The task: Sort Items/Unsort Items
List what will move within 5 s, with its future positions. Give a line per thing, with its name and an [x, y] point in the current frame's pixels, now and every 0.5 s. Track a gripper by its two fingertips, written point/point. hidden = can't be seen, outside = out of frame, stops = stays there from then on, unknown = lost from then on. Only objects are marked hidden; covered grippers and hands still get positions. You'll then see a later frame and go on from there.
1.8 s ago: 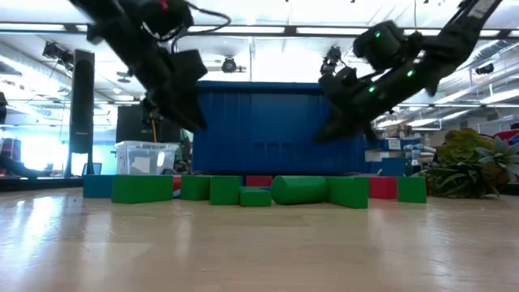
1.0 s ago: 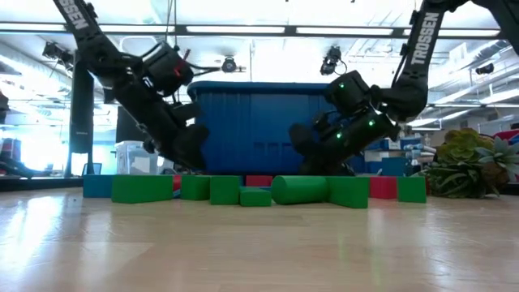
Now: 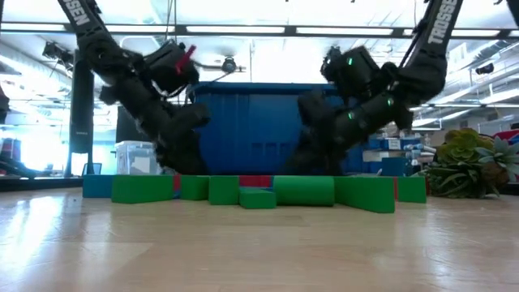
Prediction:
long blue block: [110, 187] [110, 187] [110, 187] [109, 187] [107, 187] [92, 187] [76, 187] [68, 187] [61, 187] stops
long green block: [142, 189] [142, 189] [142, 189] [142, 189] [142, 189] [136, 189] [130, 190] stops
green rectangular block: [370, 194] [370, 194] [370, 194] [373, 194] [379, 195] stops
red arch block: [255, 185] [255, 185] [255, 185] [259, 185] [266, 185] stops
left gripper: [199, 181]/[207, 178] [204, 157]/[213, 153] [210, 132]/[219, 127] [204, 134]/[212, 129] [189, 152]/[196, 149] [172, 167]/[178, 165] [162, 170]/[168, 169] [192, 127]/[199, 124] [215, 92]/[223, 89] [208, 91]/[216, 88] [203, 83]/[210, 80]
right gripper: [278, 179]/[285, 176] [261, 178]/[267, 175] [244, 177]/[250, 173] [238, 162]/[241, 158] [240, 139]/[237, 134] [252, 121]/[248, 116] [268, 106]/[264, 101] [293, 93]/[289, 89] [316, 86]/[314, 82] [328, 94]/[327, 88] [326, 87]/[325, 82]

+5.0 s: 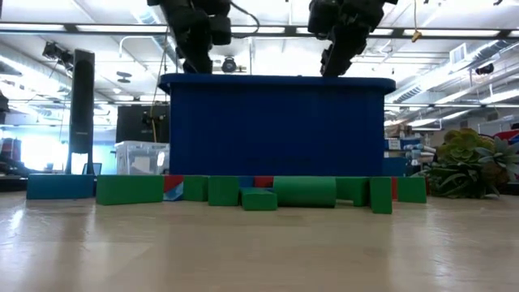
blue plastic bin: [277, 131] [276, 120] [276, 115] [276, 124] [276, 131] stops
blue rectangular block: [394, 176] [394, 176] [394, 176] [394, 176] [394, 176] [393, 176] [392, 176] [368, 115] [331, 34] [319, 35] hidden
left gripper: [203, 83]/[210, 80] [215, 56]/[220, 49] [212, 43]/[218, 36] [215, 72]/[219, 66] [219, 96]/[220, 89] [220, 96]/[222, 89] [222, 96]/[224, 89] stops
right gripper: [326, 87]/[325, 82] [326, 61]/[323, 55] [360, 41]/[358, 37] [383, 84]/[379, 80] [401, 122]/[396, 119] [398, 145]/[393, 141] [395, 167]/[390, 162] [372, 114]/[368, 108] [339, 34]/[334, 26] [324, 32]/[319, 26] [323, 58]/[319, 53]

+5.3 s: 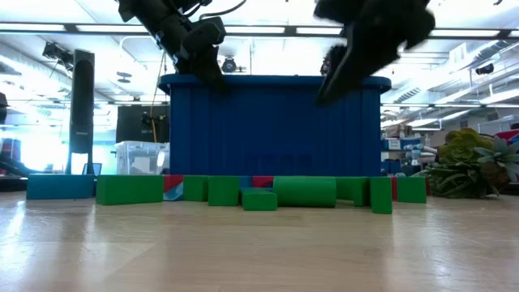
small blue block: hidden hidden hidden hidden hidden [312, 122] [308, 52] [302, 59] hidden hidden hidden
right gripper: [323, 106]/[317, 101] [319, 144]/[310, 138] [314, 176]/[303, 169] [304, 182]/[298, 176] [307, 188]/[298, 183] [311, 139]/[304, 132] [306, 56]/[299, 49] [300, 58]/[292, 49] [296, 60]/[291, 42] [314, 145]/[309, 140] [312, 186]/[307, 181]

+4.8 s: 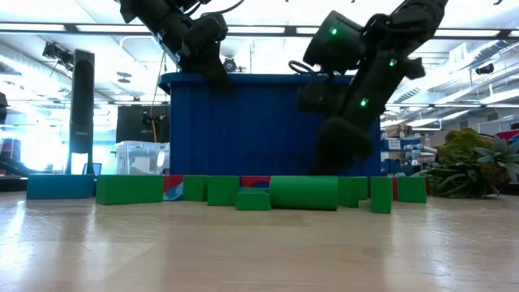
right gripper: [313, 183]/[308, 178] [310, 191]/[305, 186] [297, 161]/[293, 154] [298, 121]/[291, 114] [299, 81]/[290, 73] [303, 61]/[297, 48] [318, 98]/[313, 84] [304, 148]/[299, 141] [288, 175]/[283, 170] [288, 189]/[284, 184] [285, 191]/[281, 186]

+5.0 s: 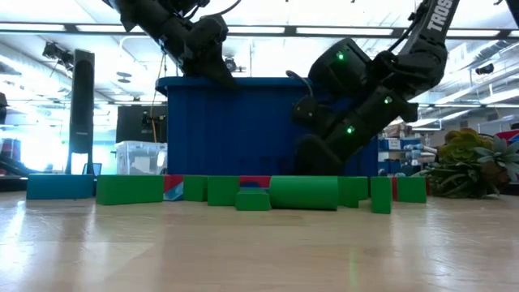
small blue block: hidden [277, 100] [304, 47] hidden hidden hidden hidden hidden hidden hidden hidden
left gripper: [237, 92]/[238, 87] [237, 92]/[238, 87] [237, 92]/[239, 87] [238, 92]/[240, 87] [238, 92]/[240, 87] [239, 91]/[240, 86] [239, 85]/[241, 79] [235, 69]/[237, 63] [231, 20]/[235, 15] [124, 51]/[130, 48] [34, 145]/[56, 136]
right gripper: [285, 191]/[281, 186] [277, 109]/[272, 104] [305, 54]/[300, 47] [298, 40]/[294, 27] [282, 53]/[279, 37] [267, 115]/[262, 110] [265, 117]/[260, 111] [267, 118]/[261, 109] [270, 120]/[262, 107] [271, 121]/[262, 104] [271, 121]/[261, 101]

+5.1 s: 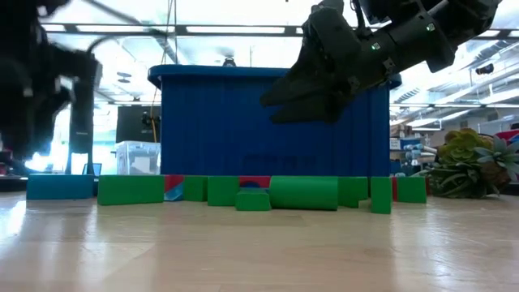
long blue block: [61, 187] [67, 184] [69, 170] hidden [270, 28] hidden hidden hidden hidden hidden hidden
left gripper: [18, 165]/[45, 156] [46, 186]/[64, 179] [49, 178]/[65, 170] outside [266, 40]/[273, 24] [262, 48]/[275, 41] [218, 33]/[227, 29] [152, 38]/[158, 34] [111, 105]/[123, 102] [91, 150]/[108, 147] [85, 179]/[106, 178]
right gripper: [271, 121]/[260, 101] [273, 121]/[261, 102] [274, 121]/[261, 103] [275, 121]/[262, 103] [277, 122]/[263, 107] [279, 124]/[265, 110] stops

